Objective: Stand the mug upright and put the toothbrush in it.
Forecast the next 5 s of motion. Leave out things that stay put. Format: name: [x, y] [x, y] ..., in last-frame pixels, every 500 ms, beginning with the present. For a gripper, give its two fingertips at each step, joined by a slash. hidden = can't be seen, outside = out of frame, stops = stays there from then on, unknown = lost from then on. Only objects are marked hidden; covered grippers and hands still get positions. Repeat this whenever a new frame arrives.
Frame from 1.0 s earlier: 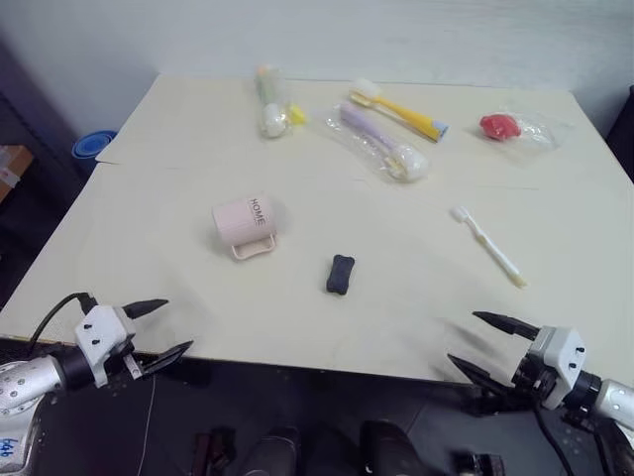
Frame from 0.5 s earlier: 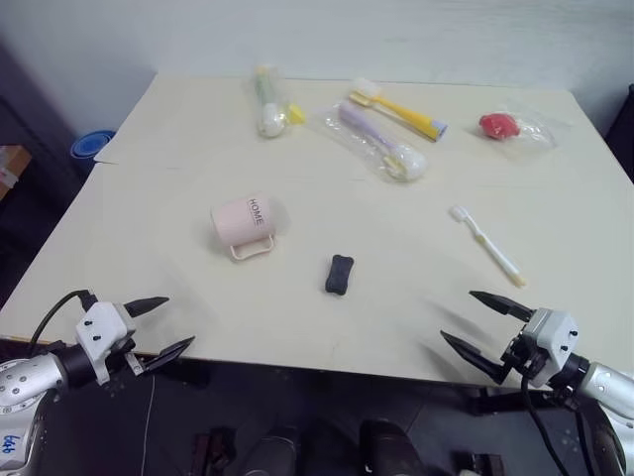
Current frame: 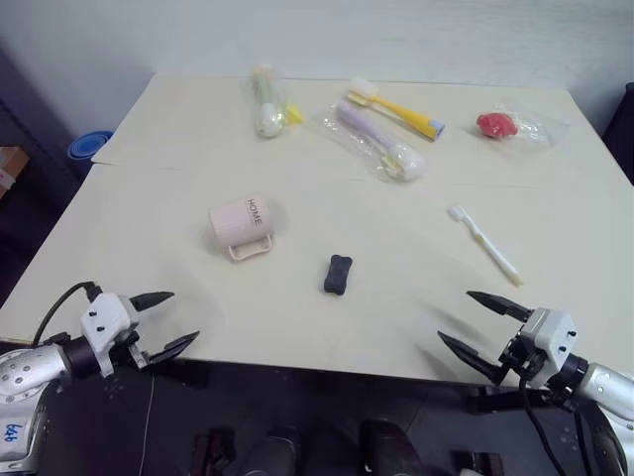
black and yellow eraser: [339, 275] [339, 275] [336, 272] [323, 260] [315, 263] [307, 265] [257, 270] [147, 274] [99, 279] hidden [108, 276]
pink mug: [243, 225] [243, 225] [243, 225] [243, 225] [243, 225] [243, 225] [243, 225] [243, 225] [243, 225] [241, 223] [232, 215]
left gripper: [175, 294]/[200, 331] [296, 255]/[304, 302] [346, 255]/[348, 291] [335, 249]/[340, 267] [327, 252]/[333, 266] [318, 255]/[325, 265] [272, 258]/[278, 266] [169, 259]/[172, 266] [148, 254]/[157, 274] [228, 240]/[240, 280] [256, 224]/[260, 254]
right gripper: [466, 293]/[437, 331] [455, 277]/[424, 323] [464, 294]/[431, 336] [464, 287]/[431, 330] [464, 297]/[434, 341] [464, 306]/[437, 351] [440, 286]/[413, 333] [388, 239]/[364, 293] [411, 245]/[387, 299] [465, 282]/[439, 331] [464, 274]/[430, 319]

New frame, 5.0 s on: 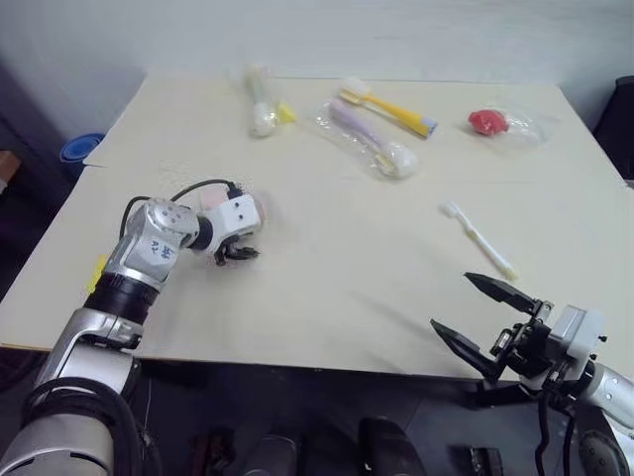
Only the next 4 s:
black and yellow eraser: [108, 276] [108, 276] [108, 276] [108, 276] hidden [108, 276] [94, 283] [86, 289] [83, 291]
pink mug: [232, 215] [335, 223] [380, 249] [370, 240] [366, 240] [366, 240] [362, 240] [351, 239] [349, 239]
white and pale yellow toothbrush: [481, 243] [481, 243] [481, 243] [481, 243] [482, 242] [482, 238] [423, 182] [345, 155] [333, 215]
left gripper: [256, 224]/[260, 254] [341, 241]/[355, 263] [380, 263]/[393, 290] [323, 252]/[331, 289] [252, 235]/[267, 281] [258, 253]/[271, 300] [257, 255]/[274, 299] [250, 244]/[272, 283] [240, 244]/[263, 283]
right gripper: [464, 274]/[430, 319] [497, 275]/[457, 318] [525, 280]/[478, 321] [543, 283]/[495, 318] [574, 279]/[527, 306] [512, 255]/[497, 265] [435, 208]/[428, 215] [364, 164]/[352, 185] [369, 178]/[357, 215]

